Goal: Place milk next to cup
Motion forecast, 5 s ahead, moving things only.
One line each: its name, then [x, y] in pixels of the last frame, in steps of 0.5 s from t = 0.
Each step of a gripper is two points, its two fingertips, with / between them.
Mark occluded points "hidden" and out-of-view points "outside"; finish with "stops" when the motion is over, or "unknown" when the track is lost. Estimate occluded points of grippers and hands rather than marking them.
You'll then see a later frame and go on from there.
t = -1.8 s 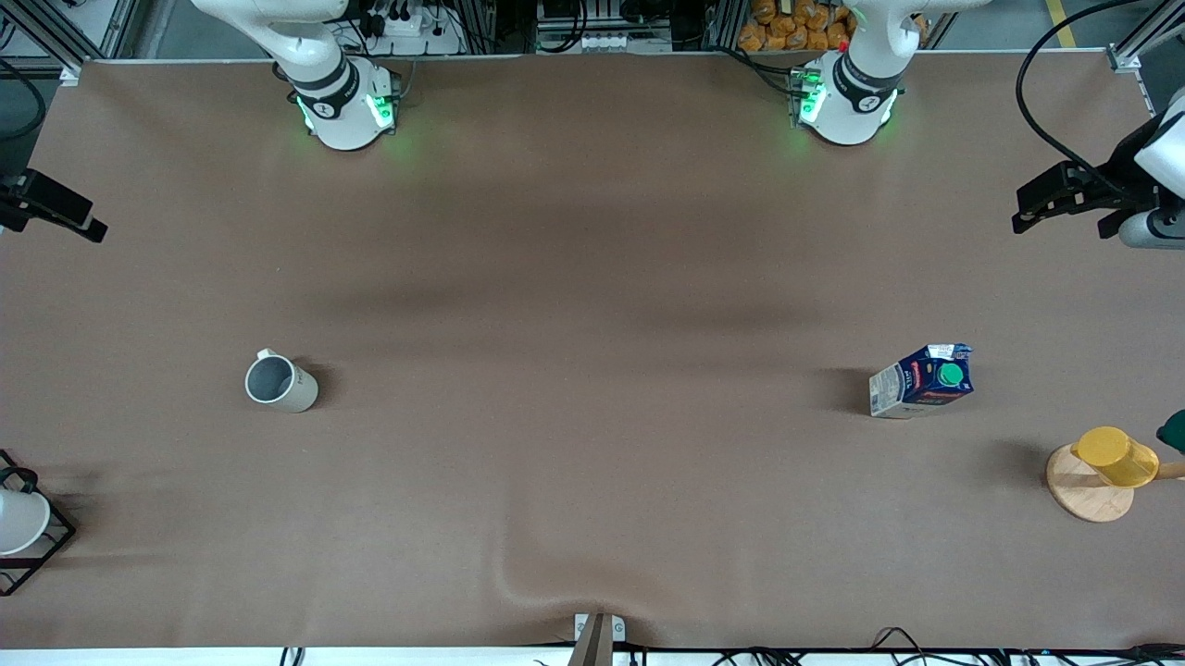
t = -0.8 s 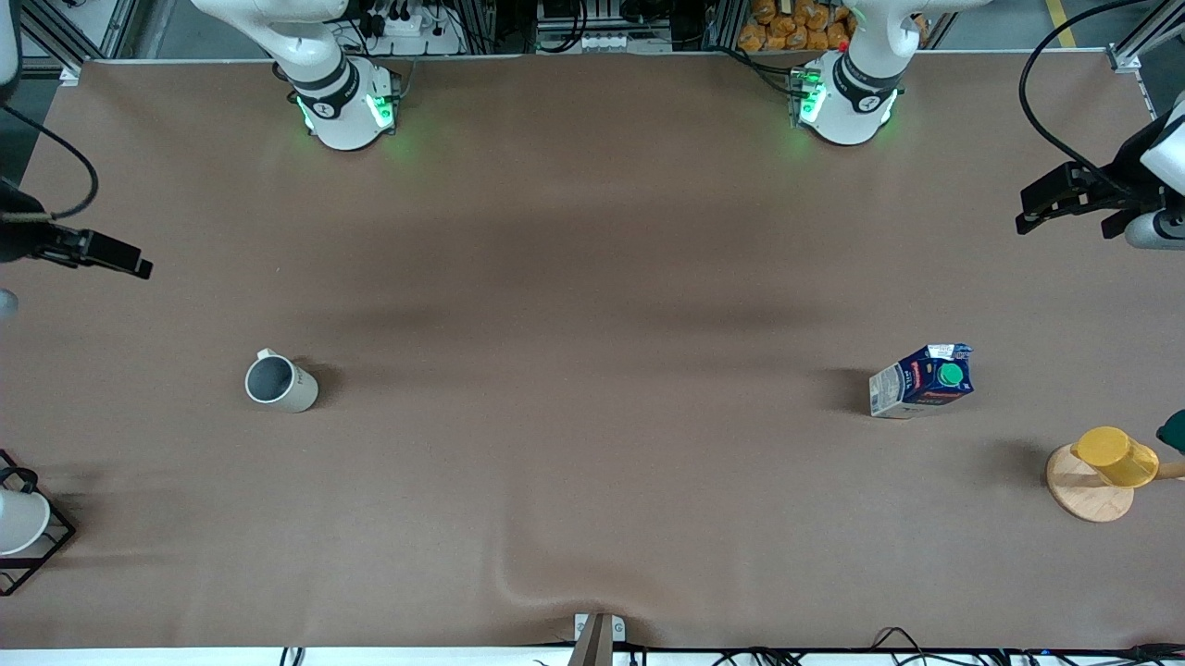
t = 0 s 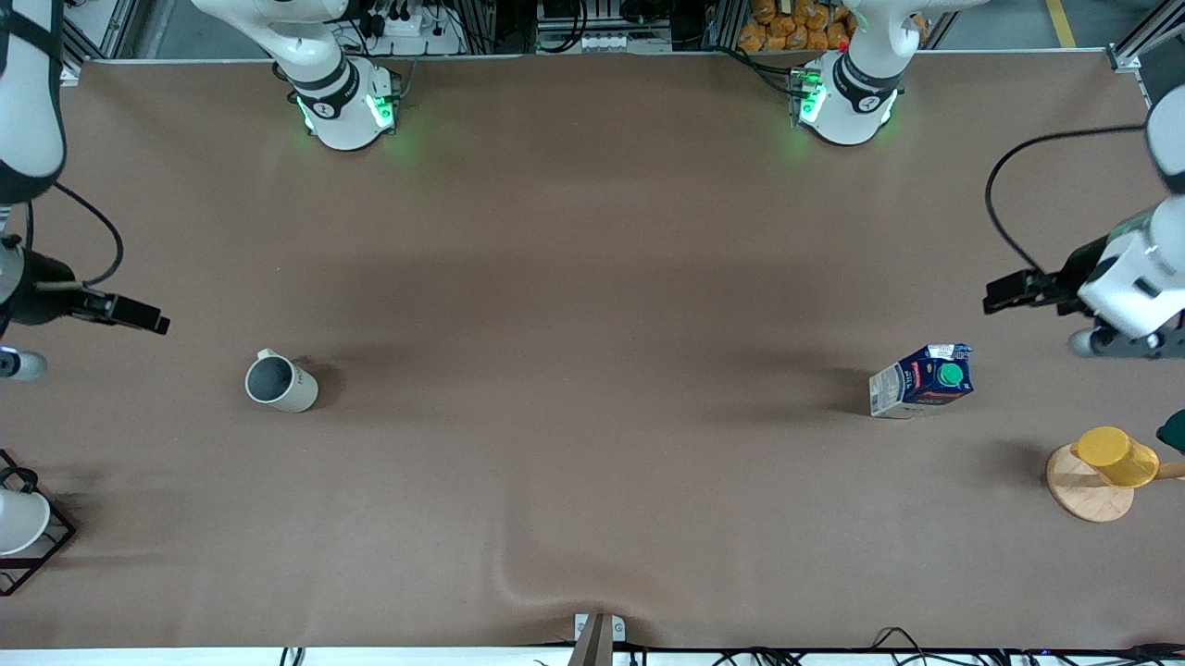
light grey mug: [280, 381] [280, 381] [280, 381] [280, 381] [280, 381] [280, 381] [278, 383] [274, 388] [270, 393] [239, 402] [230, 411]
blue and white milk carton: [920, 381] [920, 381] [920, 381] [920, 381] [921, 382] [922, 382] [923, 384] [926, 387] [929, 389] [937, 393] [945, 396]
robot's left gripper: [986, 310]/[1053, 310] [959, 345]/[1019, 341] [936, 373]/[993, 365] [922, 372]/[976, 364] [919, 370]/[973, 362] [915, 375]/[962, 369] [917, 376]/[956, 371] [925, 379]/[959, 376] [931, 381]/[955, 378] [950, 391]/[973, 388] [954, 387]/[978, 385]
robot's right gripper: [102, 318]/[163, 328] [153, 388]/[208, 399] [218, 400]/[270, 407] [248, 379]/[298, 385] [260, 378]/[309, 383] [268, 382]/[316, 387] [270, 386]/[311, 390] [292, 390]/[297, 390] [291, 394]/[293, 394] [264, 407]/[267, 407] [223, 413]/[225, 413]

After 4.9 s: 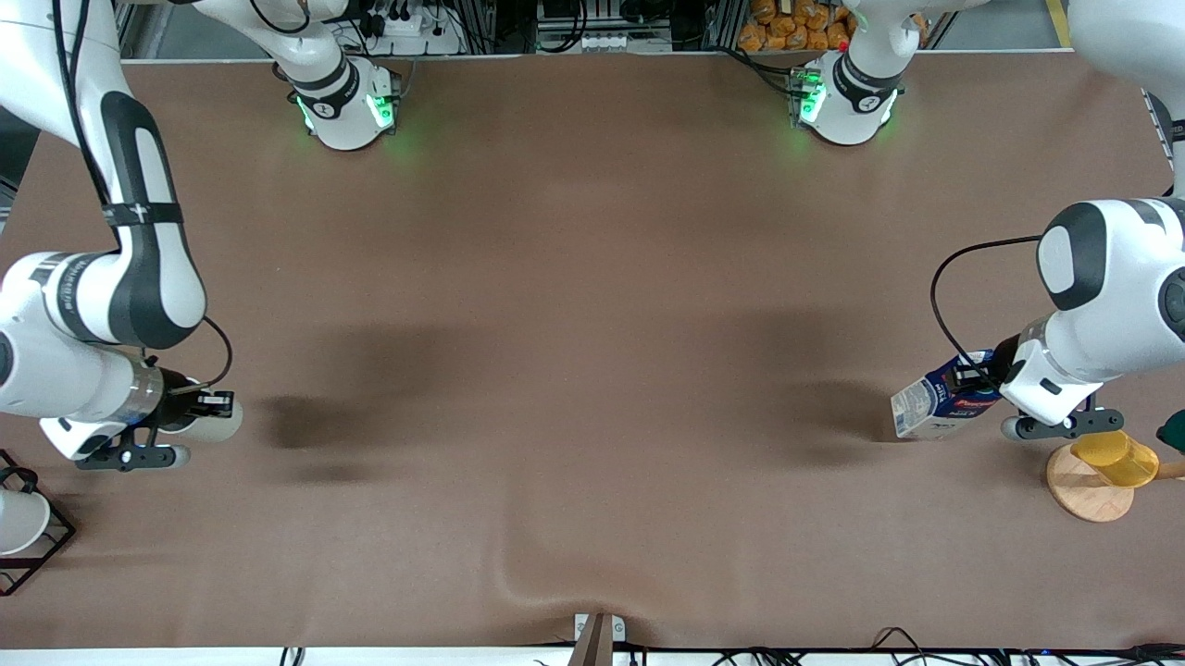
light grey mug: [207, 411] [303, 412] [398, 412] [480, 391] [560, 369] [624, 347] [617, 326] [625, 333] stops
robot's right gripper: [222, 411]/[225, 411] [279, 416]/[282, 416] [419, 408]/[422, 408] [504, 425]/[507, 423] [586, 394]/[588, 392] [649, 322]/[651, 320] [633, 308]/[634, 306] [630, 327]/[646, 311] [634, 322]/[676, 291] [474, 341]/[533, 320] [220, 411]/[283, 397]

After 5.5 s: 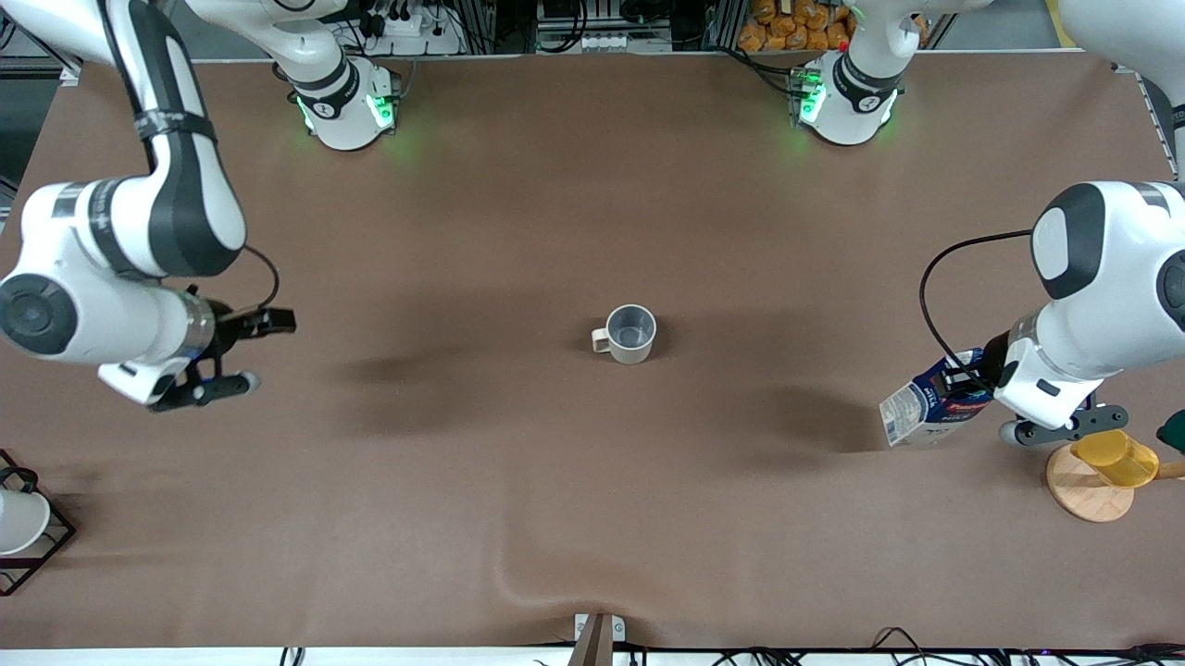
blue and white milk carton: [935, 398] [860, 370] [759, 337] [683, 311] [647, 295] [618, 279] [615, 278] [617, 277] [624, 271] stops
robot's left gripper: [943, 391]/[967, 386] [887, 371]/[911, 364] [756, 332]/[780, 327] [668, 290]/[692, 286] [645, 277]/[668, 274] [602, 258]/[624, 256] [599, 259]/[622, 257] [603, 259]/[626, 257] [610, 258]/[633, 255] [613, 239]/[635, 235] [614, 258]/[635, 254]
robot's right gripper: [230, 339]/[288, 326] [189, 285]/[252, 274] [65, 223]/[139, 220] [50, 211]/[124, 211] [46, 225]/[120, 227] [44, 227]/[119, 228] [34, 230]/[109, 232] stops

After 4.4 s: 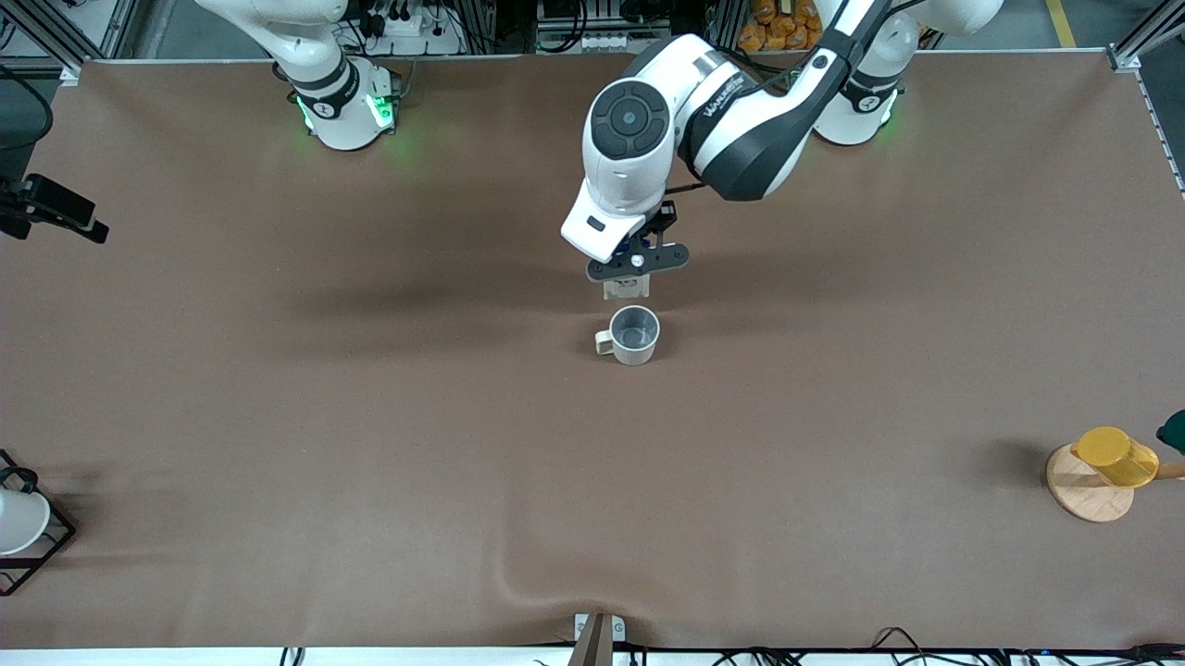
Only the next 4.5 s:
robot's left gripper: [611, 242]/[634, 238] [614, 254]/[635, 250] [614, 267]/[634, 263] [620, 272]/[640, 269] [618, 275]/[645, 270] [603, 269]/[657, 260] [679, 286]/[737, 269] [800, 304]/[864, 285] [908, 254]/[981, 241] [997, 230]/[1075, 229]

